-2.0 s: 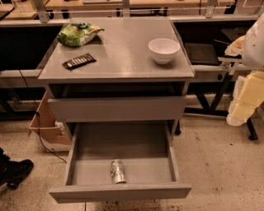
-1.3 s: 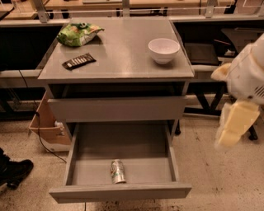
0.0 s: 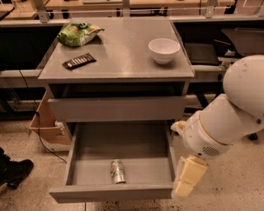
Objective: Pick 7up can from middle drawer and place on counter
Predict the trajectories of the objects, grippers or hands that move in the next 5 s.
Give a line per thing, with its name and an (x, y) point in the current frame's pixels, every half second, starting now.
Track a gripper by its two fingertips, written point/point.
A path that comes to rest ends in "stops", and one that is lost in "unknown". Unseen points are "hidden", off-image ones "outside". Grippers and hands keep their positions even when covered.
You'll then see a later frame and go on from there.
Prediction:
robot gripper with yellow fingers: (178, 197)/(172, 127) (148, 188)/(153, 129) (123, 172)/(137, 126) (118, 172)/(134, 127) (113, 172)/(131, 127) (105, 172)/(127, 130) (89, 172)/(118, 136) (88, 169)/(117, 134) (87, 170)/(118, 137) (88, 172)/(120, 143) (89, 175)/(122, 149)

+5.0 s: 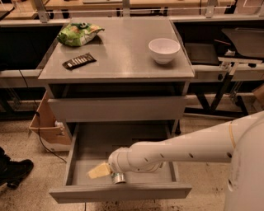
silver and green 7up can: (118, 171) (118, 171) (118, 171) (118, 171) (118, 171) (118, 171) (118, 171) (118, 171) (118, 171) (118, 168) (118, 159)
robot gripper with yellow fingers: (89, 175)/(122, 149) (95, 181)/(127, 157) (96, 184)/(128, 160) (95, 182)/(128, 159) (94, 170)/(128, 153) (95, 169)/(129, 154) (97, 167)/(130, 155) (100, 173)/(130, 164) (106, 174)/(127, 168) (109, 170)/(125, 166) (108, 161)/(125, 157)

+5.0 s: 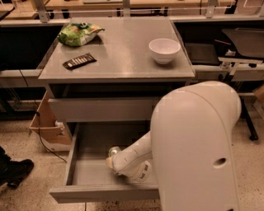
silver and green 7up can: (118, 159) (116, 155) (116, 153) (121, 147) (126, 135) (129, 122) (129, 104) (131, 86) (133, 64) (133, 47) (126, 40)
robot gripper with yellow fingers: (108, 161)/(125, 157) (106, 156)/(124, 151) (105, 154)/(124, 148) (109, 148)/(129, 141) (114, 137)/(135, 130) (116, 122)/(138, 115) (117, 104)/(139, 97) (118, 87)/(141, 78) (120, 67)/(144, 56) (119, 51)/(144, 40) (113, 42)/(138, 33)

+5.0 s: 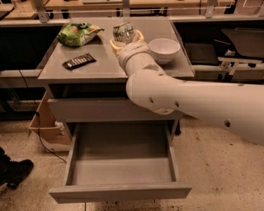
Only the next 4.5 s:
silver and green 7up can: (126, 40) (116, 38) (102, 40) (92, 46) (91, 49) (94, 51) stops
robot gripper with yellow fingers: (113, 42)/(138, 33) (103, 38)/(128, 31) (89, 39)/(113, 34) (80, 43)/(103, 40) (80, 46)/(102, 43) (81, 49)/(107, 47) (73, 57)/(123, 54) (80, 53)/(131, 47) (87, 49)/(139, 40) (109, 44)/(161, 30)

